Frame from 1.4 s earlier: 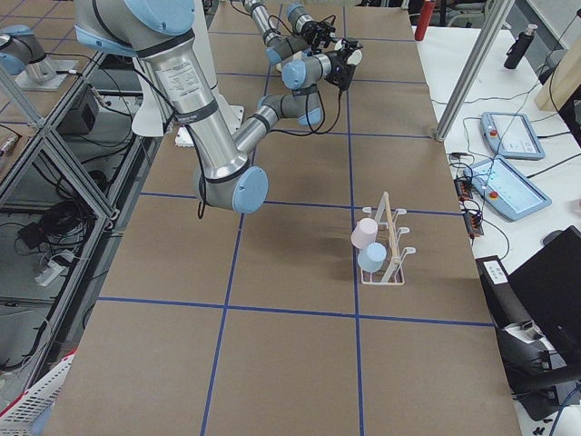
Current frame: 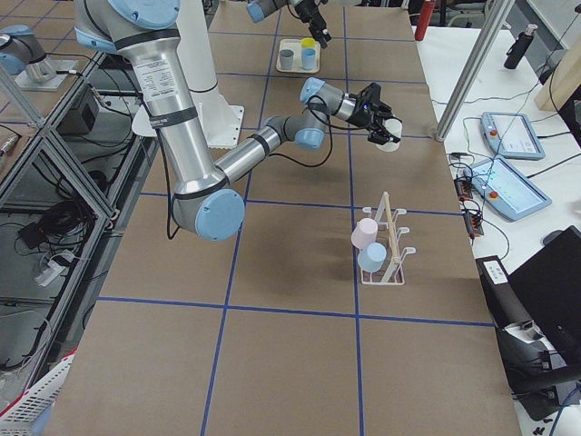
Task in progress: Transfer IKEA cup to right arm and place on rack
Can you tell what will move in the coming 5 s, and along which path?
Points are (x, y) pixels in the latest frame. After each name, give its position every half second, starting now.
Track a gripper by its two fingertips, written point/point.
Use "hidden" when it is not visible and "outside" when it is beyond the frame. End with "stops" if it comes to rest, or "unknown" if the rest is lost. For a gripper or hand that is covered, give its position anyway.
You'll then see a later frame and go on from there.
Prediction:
white cup: (389, 134) (383, 152) (376, 171) (370, 187) (367, 192) (366, 195) (367, 198) (369, 200) (369, 203) (368, 206) (367, 210)
robot's right gripper: (401, 121)/(399, 137) (394, 157)/(395, 170) (388, 172)/(388, 185) (382, 177)/(382, 191) (377, 184)/(377, 198) (378, 185)/(378, 199) (380, 187)/(380, 201) (381, 191)/(381, 205) (380, 196)/(380, 210) (381, 192)/(380, 207) (380, 188)/(380, 207)

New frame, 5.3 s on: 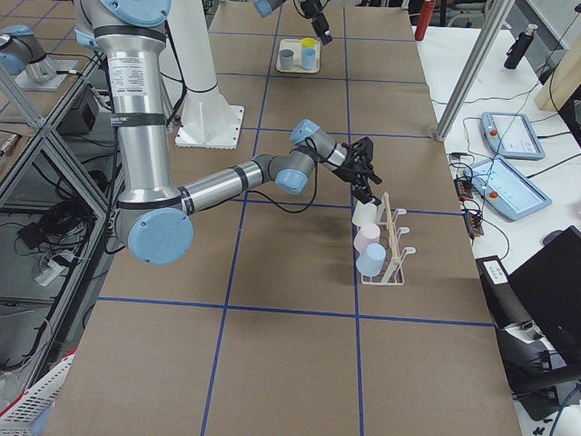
robot's left gripper: (326, 45)/(330, 42) (327, 42)/(331, 40) (326, 25)/(328, 27) (310, 19)/(311, 24) (306, 27)/(307, 33) (309, 30)/(309, 37) (310, 31)/(311, 38) (311, 32)/(311, 39) (309, 34)/(309, 41) (307, 38)/(307, 44) (307, 42)/(307, 42)
robot's right gripper: (380, 185)/(380, 204) (381, 162)/(380, 186) (375, 124)/(371, 151) (365, 98)/(359, 125) (354, 89)/(349, 115) (353, 87)/(348, 113) (353, 88)/(348, 113) (353, 88)/(348, 114) stops

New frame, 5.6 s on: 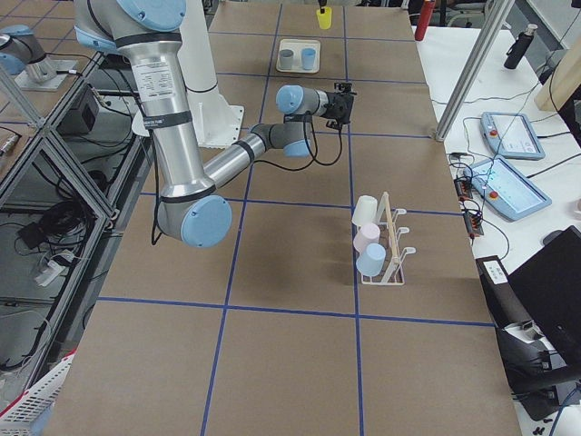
yellow cup: (324, 18) (344, 16) (364, 13) (366, 18) (362, 25) (358, 31) (354, 35) (351, 37) stops
robot's left gripper: (321, 15)/(321, 16) (344, 5)/(344, 6) (362, 6)/(362, 6) (365, 21)/(366, 21) (359, 30)/(359, 30) (351, 38)/(351, 38) (346, 42)/(347, 42) (343, 45)/(344, 45) (341, 47)/(341, 47) (340, 49)/(340, 48) (337, 54)/(343, 40)
robot's right gripper: (355, 95)/(349, 120) (355, 87)/(348, 112) (358, 68)/(349, 91) (360, 56)/(350, 79) (362, 43)/(351, 65) (361, 34)/(351, 56) (361, 32)/(350, 55) (361, 32)/(350, 55) (360, 33)/(349, 55) stops

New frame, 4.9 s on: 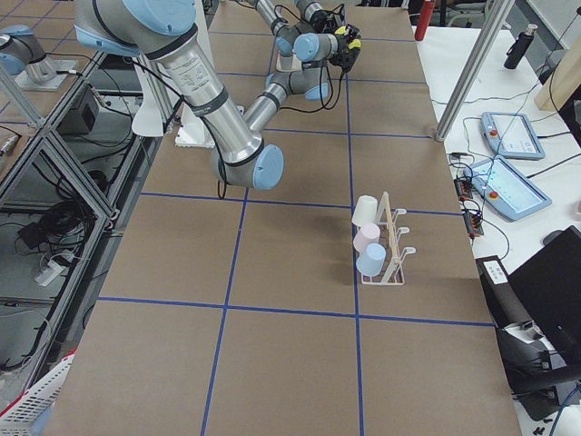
yellow cup: (349, 38) (359, 43) (399, 64) (419, 104) (424, 151) (427, 200) (429, 226) (426, 236) (422, 241) (417, 247) (412, 254)
robot's left gripper: (338, 53)/(342, 44) (335, 54)/(345, 34) (342, 49)/(350, 30) (351, 44)/(358, 31) (352, 34)/(359, 23) (350, 35)/(356, 25) stops
robot's right gripper: (358, 37)/(350, 53) (367, 41)/(360, 58) (403, 54)/(397, 74) (428, 99)/(424, 118) (440, 148)/(439, 165) (443, 188)/(440, 205) (439, 219)/(437, 236) (439, 227)/(437, 243) (433, 231)/(431, 247) (429, 236)/(427, 252) (427, 239)/(424, 256)

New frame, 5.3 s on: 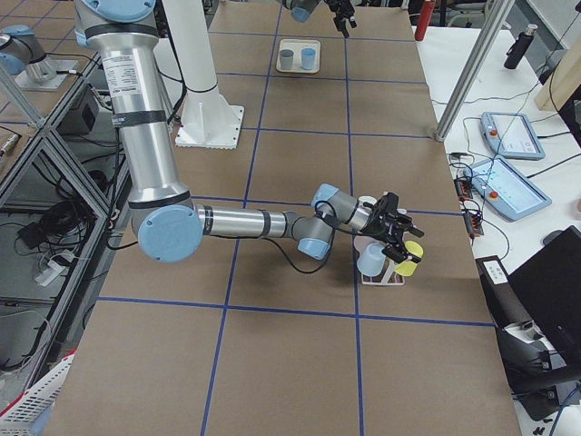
robot's left gripper: (348, 38)/(354, 28) (346, 38)/(352, 28) (344, 36)/(350, 28) (346, 17)/(351, 11) (332, 14)/(338, 10) (313, 17)/(318, 14) (312, 11)/(312, 13) (298, 19)/(299, 24) (291, 34)/(292, 41) (291, 42)/(293, 49) (288, 45)/(289, 54)
robot's right gripper: (422, 237)/(420, 260) (428, 230)/(427, 255) (440, 205)/(441, 233) (426, 152)/(425, 183) (399, 109)/(392, 139) (381, 96)/(374, 124) (376, 96)/(369, 124) (370, 94)/(364, 121) (364, 92)/(358, 119) stops

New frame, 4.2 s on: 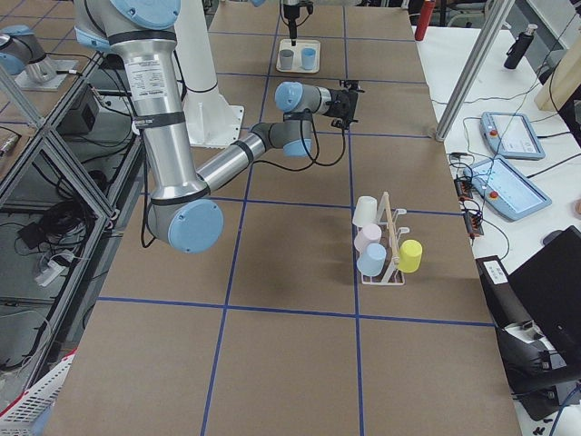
grey cup: (286, 59) (286, 59) (286, 59) (285, 53) (284, 45) (292, 40) (314, 41) (337, 39) (345, 40) (340, 46) (335, 52)
robot's left gripper: (292, 38)/(293, 45) (291, 43)/(292, 51) (287, 47)/(288, 55) (286, 52)/(287, 56) (282, 45)/(282, 46) (291, 30)/(291, 30) (318, 36)/(318, 36) (338, 41)/(339, 40) (342, 35)/(343, 35) (336, 43)/(336, 42) (328, 57)/(328, 56)
robot's right gripper: (363, 93)/(357, 120) (361, 94)/(355, 120) (361, 94)/(355, 121) (361, 97)/(355, 123) (361, 97)/(355, 123) (359, 99)/(353, 125) (351, 99)/(346, 124) (349, 85)/(342, 109) (347, 63)/(339, 88) (344, 52)/(336, 76) (338, 54)/(329, 78)

